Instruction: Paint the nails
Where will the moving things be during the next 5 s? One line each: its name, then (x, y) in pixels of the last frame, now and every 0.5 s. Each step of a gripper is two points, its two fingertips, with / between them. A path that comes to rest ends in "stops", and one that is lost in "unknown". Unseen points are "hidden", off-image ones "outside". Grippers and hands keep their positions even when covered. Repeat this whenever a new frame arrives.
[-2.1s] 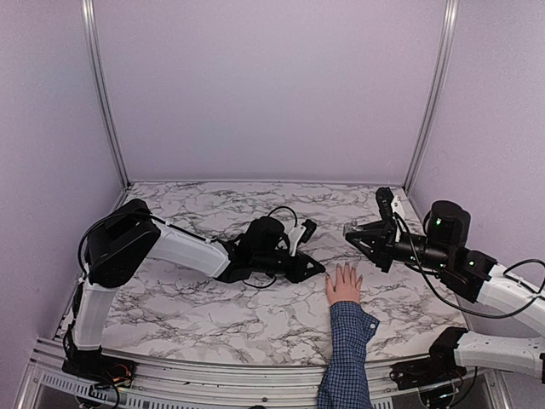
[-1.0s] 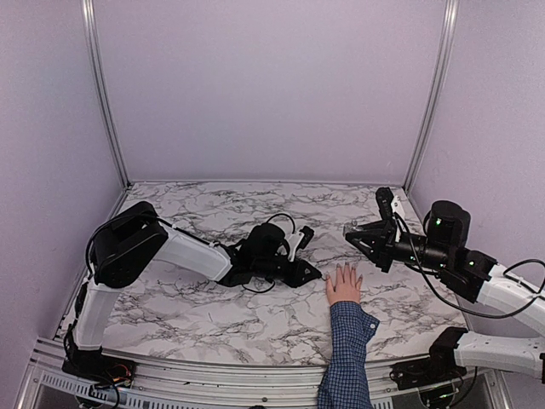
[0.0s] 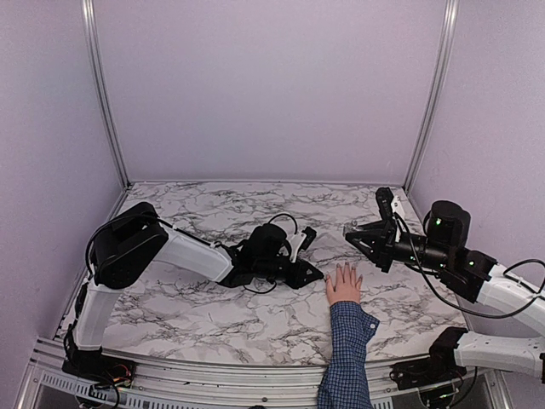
nail polish brush: (322, 276) (321, 275) (322, 273) (324, 272) (326, 271) (324, 261) (323, 261) (323, 267) (323, 271) stops
robot's left gripper: (317, 274)/(320, 276) (316, 272)/(318, 274) (316, 272)/(319, 273) (319, 270)/(322, 271) (321, 268)/(323, 270) (316, 265)/(319, 266) (316, 260)/(319, 261) (317, 266)/(320, 267) (319, 268)/(321, 269) stops

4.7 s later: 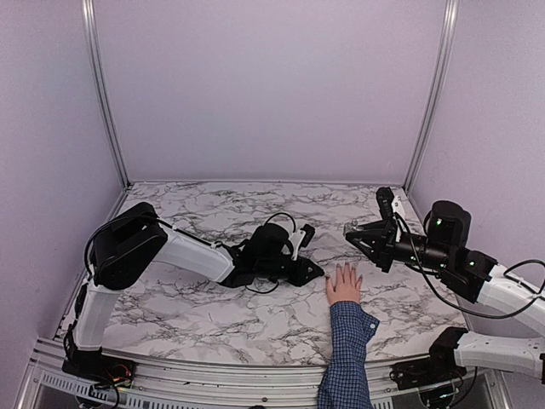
robot's left gripper: (317, 271)/(320, 272) (319, 270)/(322, 271) (317, 268)/(320, 269) (318, 265)/(321, 266) (316, 260)/(319, 261) (309, 263)/(312, 264) (315, 270)/(318, 271) (317, 269)/(320, 270) (317, 272)/(320, 273) (318, 269)/(321, 270) (319, 265)/(321, 266)

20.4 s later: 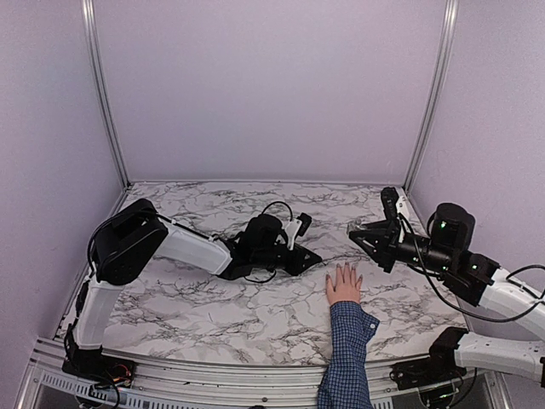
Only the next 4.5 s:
nail polish brush: (320, 260) (309, 244) (281, 230) (259, 224) (260, 238) (271, 245) (279, 251) (285, 256) stops
glass nail polish bottle: (353, 228) (354, 224) (349, 226) (333, 241) (309, 260) (295, 266) stops
robot's left gripper: (315, 258)/(317, 259) (305, 241)/(308, 243) (273, 228)/(276, 230) (242, 215)/(245, 217) (251, 240)/(254, 243) (263, 240)/(265, 244) (277, 255)/(279, 258) (279, 250)/(281, 254) stops
robot's right gripper: (351, 234)/(354, 230) (351, 230)/(354, 227) (350, 225)/(353, 222) (327, 247)/(330, 242) (298, 268)/(300, 263) (289, 272)/(290, 266) stops

